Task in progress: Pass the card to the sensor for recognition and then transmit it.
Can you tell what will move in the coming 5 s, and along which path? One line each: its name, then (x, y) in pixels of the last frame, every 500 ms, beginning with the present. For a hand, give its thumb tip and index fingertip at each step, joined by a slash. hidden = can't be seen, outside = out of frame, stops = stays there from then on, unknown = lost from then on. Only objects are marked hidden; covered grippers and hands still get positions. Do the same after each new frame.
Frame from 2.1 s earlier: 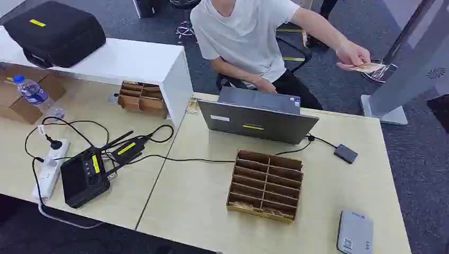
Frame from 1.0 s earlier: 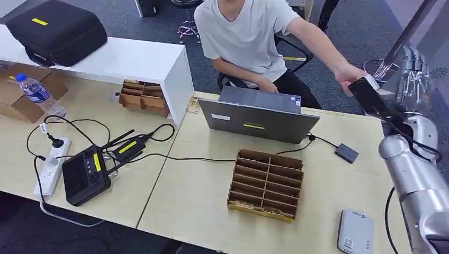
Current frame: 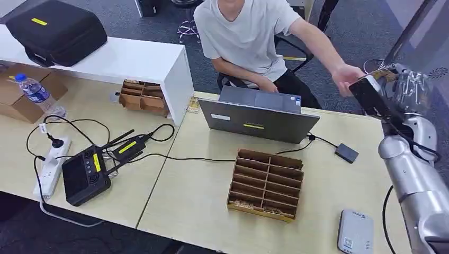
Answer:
tan printed card: (383, 74) (379, 118) (375, 159) (373, 188) (377, 210) (383, 220) (379, 229) (374, 236) (403, 205) (438, 77) (353, 23)
gray card reader: (356, 233) (356, 233) (356, 233) (356, 233) (356, 233) (356, 233) (351, 233) (339, 234) (336, 232) stops
robot hand: (384, 79)/(387, 69) (386, 122)/(387, 114) (386, 163)/(387, 156) (384, 193)/(383, 187) (387, 215)/(385, 209) (390, 224)/(389, 218) (384, 232)/(384, 227) (377, 240)/(377, 234) (407, 208)/(414, 204) (445, 87)/(448, 79) (358, 28)/(355, 14)
human hand on the right: (363, 77)/(366, 82) (324, 88)/(327, 93) (292, 96)/(296, 102) (291, 96)/(295, 102) (290, 95)/(295, 102) (290, 95)/(295, 102) (290, 95)/(294, 102) (290, 95)/(294, 102) (290, 95)/(294, 101) (330, 77)/(344, 73) (349, 27)/(357, 32)

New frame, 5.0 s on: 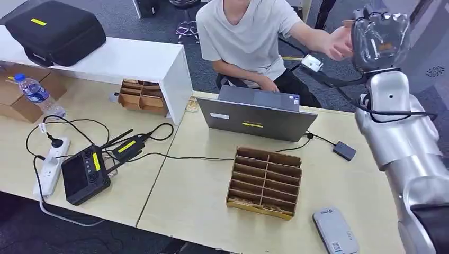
tan printed card: (353, 23) (293, 52) (233, 80) (196, 100) (194, 104) stops
robot hand: (358, 28)/(355, 14) (348, 72)/(351, 48) (337, 115)/(348, 83) (339, 158)/(357, 123) (351, 200)/(379, 170) (342, 227)/(373, 196) (316, 232)/(338, 195) (295, 238)/(309, 198) (276, 236)/(287, 196) (265, 229)/(275, 189) (261, 225)/(272, 185)
human hand on the right: (349, 27)/(357, 32) (293, 54)/(296, 57) (237, 81)/(235, 81) (200, 101)/(194, 100) (196, 105)/(189, 106) (210, 82)/(203, 83) (239, 38)/(232, 42) (238, 44)/(231, 49) stops
human hand on the left: (274, 86)/(278, 92) (274, 86)/(279, 92) (275, 86)/(279, 91) (276, 86)/(280, 91) (275, 86)/(279, 91) (275, 84)/(278, 91) (276, 75)/(280, 80) (275, 44)/(280, 45) (273, 43)/(278, 43) stops

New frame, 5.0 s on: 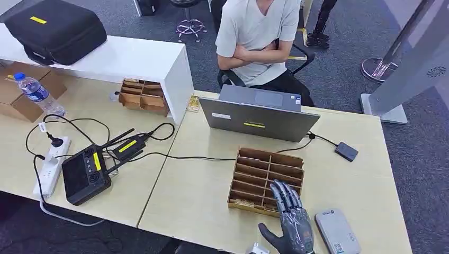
robot hand: (261, 225)/(272, 185) (269, 220)/(275, 192) (277, 215)/(279, 199) (283, 211)/(282, 204) (286, 211)/(282, 206) (287, 211)/(283, 206) (296, 202)/(291, 197) (298, 198)/(303, 183) (291, 201)/(312, 169) (291, 181)/(313, 143) (289, 170)/(308, 132)

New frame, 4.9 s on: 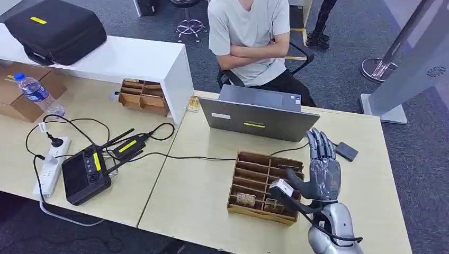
robot hand: (289, 170)/(309, 131) (287, 173)/(306, 133) (294, 175)/(302, 155) (300, 178)/(298, 172) (301, 180)/(299, 175) (299, 182)/(301, 170) (293, 189)/(312, 154) (293, 188)/(314, 152) (290, 182)/(310, 146) (299, 175)/(300, 165) (303, 177)/(299, 171)
human hand on the right: (234, 46)/(228, 51) (246, 53)/(241, 58) (263, 57)/(257, 61) (275, 60)/(270, 64) (269, 57)/(264, 61) (274, 72)/(267, 77) (295, 99)/(297, 106) (301, 103)/(303, 109) (309, 103)/(309, 109) (301, 96)/(302, 102) (299, 94)/(301, 100)
human hand on the left: outside (273, 53)/(279, 51) (289, 61)/(296, 59) (301, 67)/(308, 66) (296, 67)/(304, 65) (290, 73)/(293, 76) (271, 89)/(274, 95) (270, 90)/(274, 95) (287, 91)/(290, 96) (226, 90)/(215, 96) (205, 95)/(207, 101)

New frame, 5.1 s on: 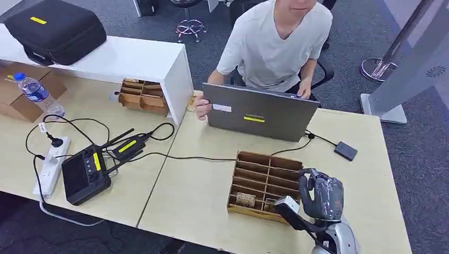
brown slotted card organizer: (266, 187) (266, 187) (266, 187) (269, 188) (274, 189) (275, 189) (275, 196) stops
robot hand: (303, 178)/(300, 172) (298, 181)/(306, 163) (294, 184)/(312, 154) (289, 183)/(310, 147) (284, 175)/(305, 138) (288, 169)/(294, 150) (292, 165)/(290, 159) (292, 165)/(289, 161) (294, 164)/(291, 160) (298, 182)/(308, 160) (303, 195)/(324, 161)
human hand on the right: (299, 94)/(301, 100) (303, 118)/(304, 125) (307, 142)/(308, 150) (304, 159)/(311, 166) (317, 161)/(322, 169) (334, 96)/(343, 100) (318, 97)/(321, 102) (313, 101)/(314, 107) (313, 101)/(314, 107) (313, 101)/(315, 107) (322, 95)/(327, 100)
human hand on the left: (203, 96)/(209, 102) (204, 91)/(211, 98) (206, 87)/(212, 94) stops

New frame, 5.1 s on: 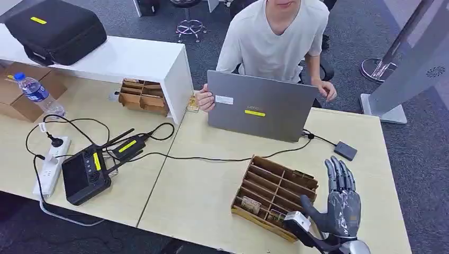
robot hand: (304, 196)/(327, 161) (305, 185)/(328, 149) (316, 185)/(334, 145) (317, 185)/(331, 144) (318, 185)/(328, 142) (316, 181)/(320, 151) (321, 176)/(318, 161) (314, 178)/(320, 152) (304, 180)/(323, 140) (304, 182)/(324, 141) (303, 187)/(324, 145)
human hand on the right: (325, 94)/(330, 99) (327, 124)/(329, 135) (324, 145)/(323, 154) (313, 152)/(312, 162) (302, 158)/(302, 170) (307, 163)/(306, 173) (305, 166)/(310, 175) (309, 167)/(310, 177) (314, 168)/(309, 178) (315, 174)/(312, 184) (313, 185)/(318, 194)

